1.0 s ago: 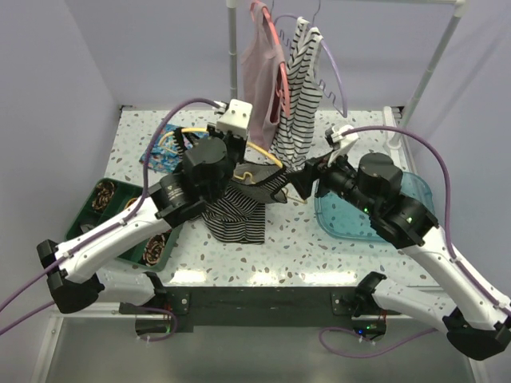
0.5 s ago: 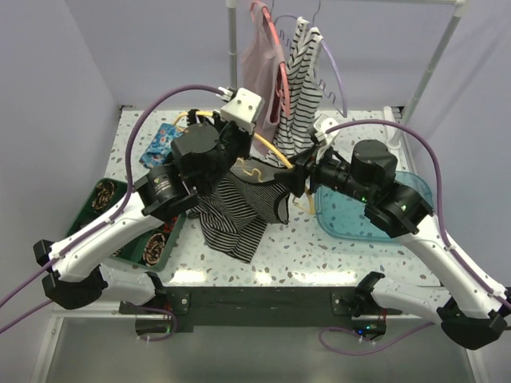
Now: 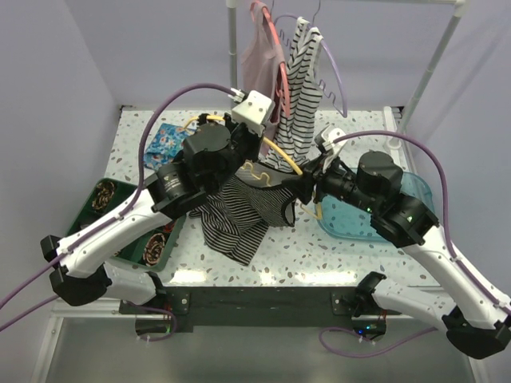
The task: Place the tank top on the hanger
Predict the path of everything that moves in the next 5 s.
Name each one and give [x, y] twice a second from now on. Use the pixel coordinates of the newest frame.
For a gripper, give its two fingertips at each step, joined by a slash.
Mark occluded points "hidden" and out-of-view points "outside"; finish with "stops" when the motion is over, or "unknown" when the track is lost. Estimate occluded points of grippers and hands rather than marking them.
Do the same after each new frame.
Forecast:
black striped tank top: [241, 199] [252, 201] [266, 198] [334, 181] [369, 176] [362, 179] [341, 176] [348, 172] [346, 166] [347, 138] [345, 119]
yellow hanger: [259, 158] [279, 162] [301, 163] [385, 150] [434, 146] [416, 139] [375, 122] [392, 118] [382, 109] [382, 83] [377, 63]
robot's left gripper: [265, 123]/[265, 123] [263, 118]/[286, 131] [234, 111]/[269, 131] [217, 115]/[252, 134] [216, 116]/[251, 135] [220, 121]/[254, 140] [218, 125]/[251, 145] [219, 132]/[251, 153] [206, 140]/[238, 161] [195, 151]/[227, 172] [195, 152]/[228, 173]
robot's right gripper: [283, 180]/[293, 170] [303, 178]/[305, 176] [328, 186]/[331, 185] [403, 183]/[406, 182] [462, 183]/[466, 183] [425, 164]/[429, 164] [381, 135]/[385, 135] [396, 125]/[400, 126] [393, 116]/[396, 117] [393, 96]/[397, 96] [396, 70]/[399, 71]

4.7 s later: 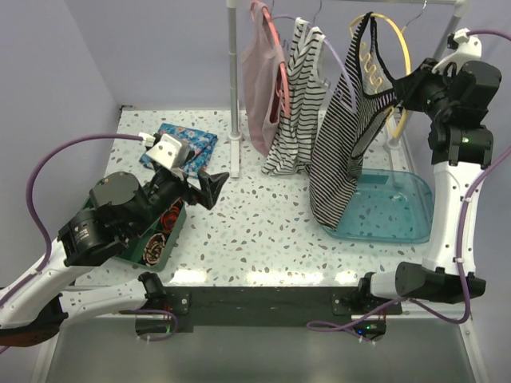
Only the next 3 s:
black striped tank top: [348, 124] [342, 115] [340, 114] [339, 116] [342, 115] [343, 113] [347, 110]
yellow hanger: [383, 70] [371, 57] [367, 57] [369, 60] [377, 62] stops
robot's left gripper: [196, 152]/[228, 172] [194, 152]/[226, 172] [192, 153]/[224, 173] [192, 153]/[225, 173] [199, 157]/[231, 173] [210, 169]/[242, 180] [220, 203]/[248, 211]
robot's right gripper: [398, 82]/[401, 82] [386, 65]/[389, 65] [379, 63]/[383, 64] [377, 72]/[381, 72] [374, 80]/[399, 86] [358, 139]/[387, 144] [300, 207]/[323, 205]

